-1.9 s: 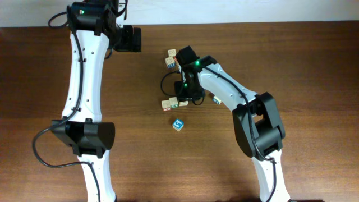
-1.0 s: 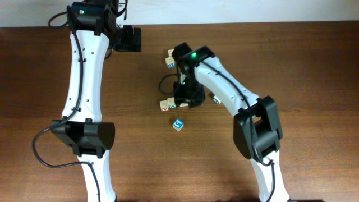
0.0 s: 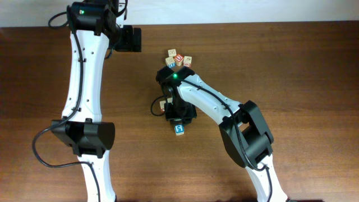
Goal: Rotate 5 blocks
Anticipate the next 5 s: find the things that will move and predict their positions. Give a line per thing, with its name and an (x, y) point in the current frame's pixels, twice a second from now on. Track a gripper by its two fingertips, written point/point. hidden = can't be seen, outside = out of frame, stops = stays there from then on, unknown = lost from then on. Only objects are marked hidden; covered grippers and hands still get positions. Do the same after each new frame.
blue number 5 block: (179, 130) (180, 129) (181, 128) (197, 107) (197, 102) (192, 102) (188, 102) stops
wooden block with blue side: hidden hidden hidden (219, 99) (218, 99) (218, 99) (218, 99) (215, 97) (213, 96) (210, 95) (201, 98)
robot's right gripper: (175, 126)/(181, 126) (173, 129)/(184, 127) (177, 128)/(182, 127) (196, 104)/(203, 104) (192, 96)/(199, 96) (186, 99)/(192, 98) (181, 99)/(194, 98) (214, 82)/(230, 87) (212, 96)/(224, 100) (202, 95)/(209, 96) (195, 99)/(202, 99)

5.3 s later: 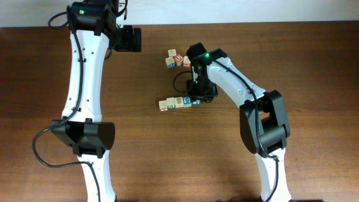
robot's right gripper: (193, 101)/(199, 101) (190, 101)/(202, 100) (202, 94)/(206, 94) (201, 98)/(205, 98) (197, 101)/(201, 101) (172, 98)/(175, 98) (158, 113)/(160, 113) (158, 113)/(160, 113) (157, 111)/(159, 111) (160, 97)/(161, 97) (219, 77)/(219, 77)

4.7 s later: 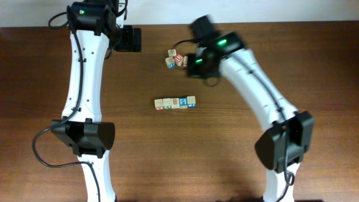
wooden block with red letter: (159, 104) (159, 104) (159, 104) (160, 104) (164, 104) (166, 104) stops
wooden block with green letter: (167, 104) (167, 104) (167, 104) (168, 104) (172, 104) (174, 104) stops
pale wooden picture block: (175, 103) (175, 103) (175, 103) (176, 103) (180, 104) (182, 104) stops
blue number 5 block: (183, 103) (183, 103) (183, 103) (184, 103) (188, 103) (190, 103) stops
wooden block with blue side: (191, 102) (191, 102) (191, 102) (192, 102) (196, 102) (198, 102) stops
robot's left gripper: (109, 46)/(138, 45) (114, 46)/(142, 45) (127, 85)/(127, 85) (145, 104)/(145, 104) (161, 101)/(161, 101) (160, 107)/(160, 107) (157, 105)/(157, 105) (163, 105)/(163, 105) stops
robot's right gripper: (192, 74)/(192, 74) (216, 84)/(217, 84) (208, 91)/(208, 91) (207, 96)/(207, 96) (207, 97)/(207, 97) (209, 101)/(209, 102) (208, 100)/(208, 100) (207, 100)/(207, 100) (206, 101)/(206, 101) (206, 101)/(206, 102) (210, 100)/(211, 100)

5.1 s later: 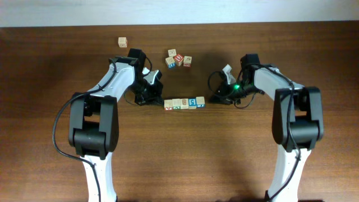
wooden block with red letter: (168, 105) (168, 105) (168, 105) (166, 105) (164, 104) (162, 104) (157, 103) (154, 103) (154, 104) (159, 106) (161, 106)
wooden block with green letter: (177, 104) (177, 104) (176, 104) (175, 104) (172, 103) (169, 102) (164, 101) (160, 100) (157, 101) (160, 103) (160, 103)
pale wooden picture block: (185, 104) (185, 104) (184, 104) (183, 103) (180, 102) (177, 101) (171, 99) (164, 98) (161, 98) stops
blue number 5 block: (192, 103) (192, 103) (192, 103) (191, 103) (188, 102) (184, 100) (177, 98) (169, 96) (165, 94) (160, 97) (158, 97)
wooden block with blue side: (200, 102) (200, 102) (200, 102) (198, 101) (196, 100) (193, 97) (185, 95) (176, 92) (169, 90) (162, 94) (160, 94)
robot's left gripper: (163, 104)/(163, 104) (163, 104)/(163, 104) (163, 104)/(163, 104) (162, 104)/(162, 104) (161, 104)/(161, 104) (158, 104)/(158, 104) (154, 104)/(154, 104) (151, 104)/(151, 104) (150, 104)/(150, 104) (157, 102)/(157, 102) (155, 101)/(155, 101)
robot's right gripper: (210, 101)/(210, 101) (206, 100)/(206, 100) (205, 101)/(205, 101) (203, 100)/(203, 100) (202, 99)/(202, 99) (197, 96)/(197, 97) (190, 92)/(190, 92) (179, 91)/(179, 91) (174, 89)/(174, 89) (161, 94)/(161, 94) (161, 94)/(161, 94)

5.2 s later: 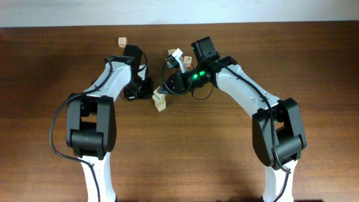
robot's left gripper: (146, 97)/(146, 97) (130, 95)/(130, 95) (130, 95)/(130, 95) (130, 95)/(130, 95) (130, 95)/(130, 95) (130, 95)/(130, 95) (112, 57)/(112, 57) (88, 54)/(121, 52) stops
robot's right gripper: (160, 93)/(160, 93) (159, 90)/(159, 90) (159, 88)/(159, 88) (159, 89)/(159, 89) (159, 89)/(159, 89) (157, 87)/(157, 87) (197, 74)/(208, 73) (247, 100)/(282, 95) (263, 105)/(302, 100) (264, 111)/(296, 110) (253, 123)/(281, 122)

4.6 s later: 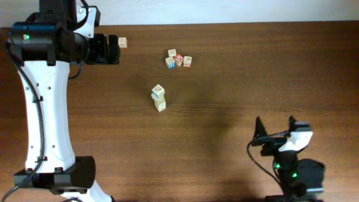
robot's left gripper: (88, 54)/(121, 52) (88, 54)/(121, 52) (88, 54)/(121, 52) (87, 54)/(121, 52) (78, 55)/(116, 62) (93, 104)/(126, 113) (98, 123)/(128, 131) stops
robot's right gripper: (258, 118)/(288, 117) (253, 123)/(282, 122) stops

